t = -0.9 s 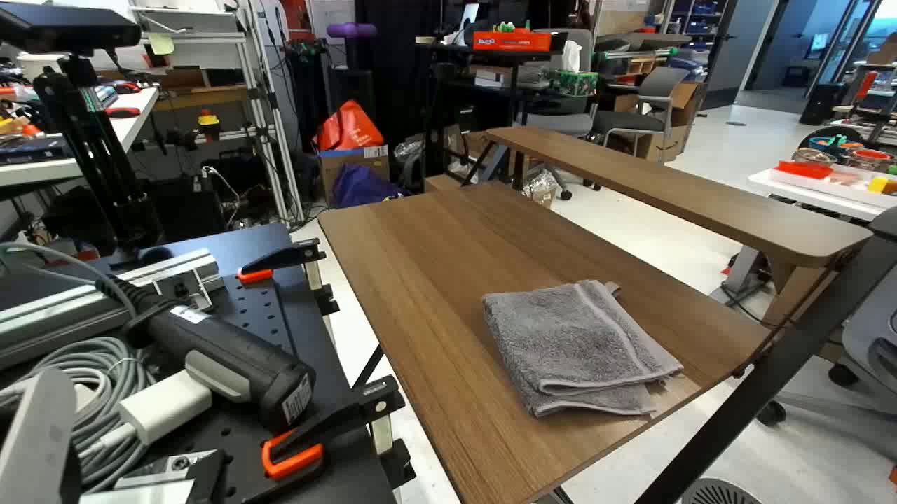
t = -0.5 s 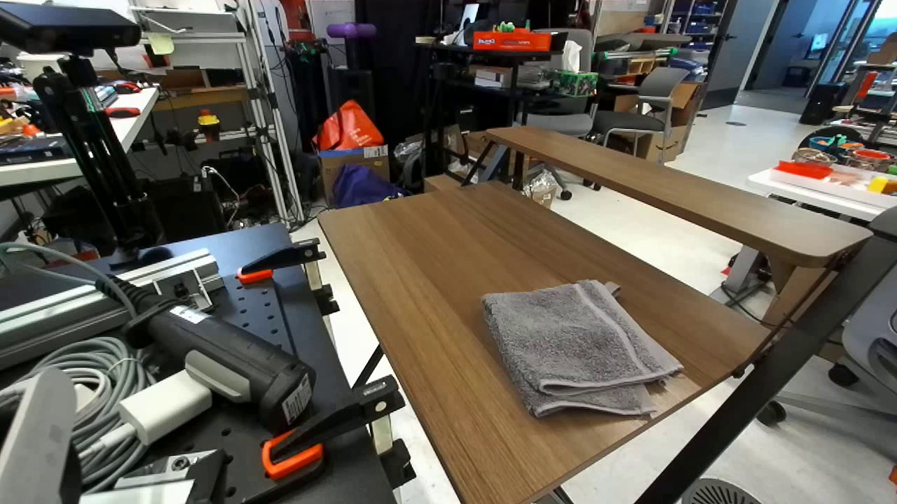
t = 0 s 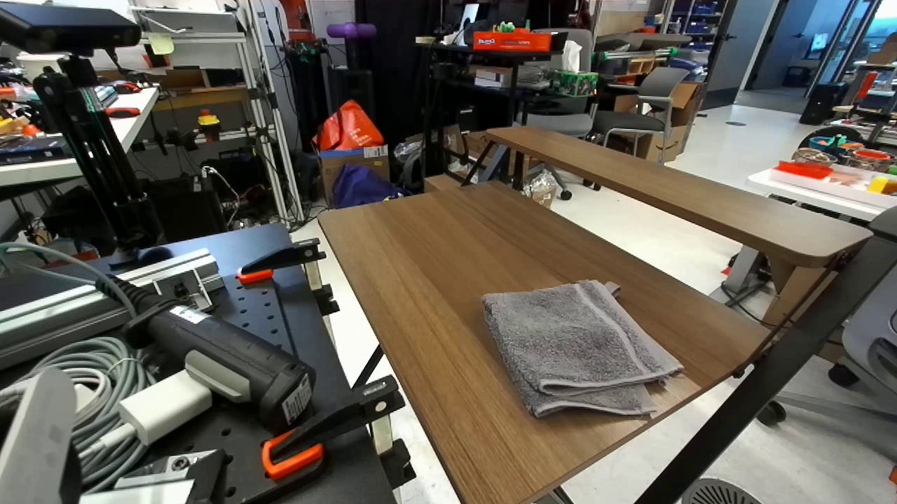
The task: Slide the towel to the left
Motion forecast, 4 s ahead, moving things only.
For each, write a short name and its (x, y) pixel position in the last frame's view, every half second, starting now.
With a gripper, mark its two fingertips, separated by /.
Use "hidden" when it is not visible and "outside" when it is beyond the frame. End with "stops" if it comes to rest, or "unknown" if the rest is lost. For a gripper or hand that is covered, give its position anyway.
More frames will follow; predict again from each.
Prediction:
folded gray towel: (575, 346) (575, 346) (575, 346) (575, 346) (575, 346) (575, 346) (569, 335) (541, 296) (513, 267)
black robot gripper: outside (450, 64)/(443, 62) (488, 142)/(482, 137) (529, 225)/(523, 218) (564, 301)/(559, 293) (561, 333)/(557, 325) (555, 348)/(551, 340) (536, 312)/(531, 304) (514, 281)/(510, 274)

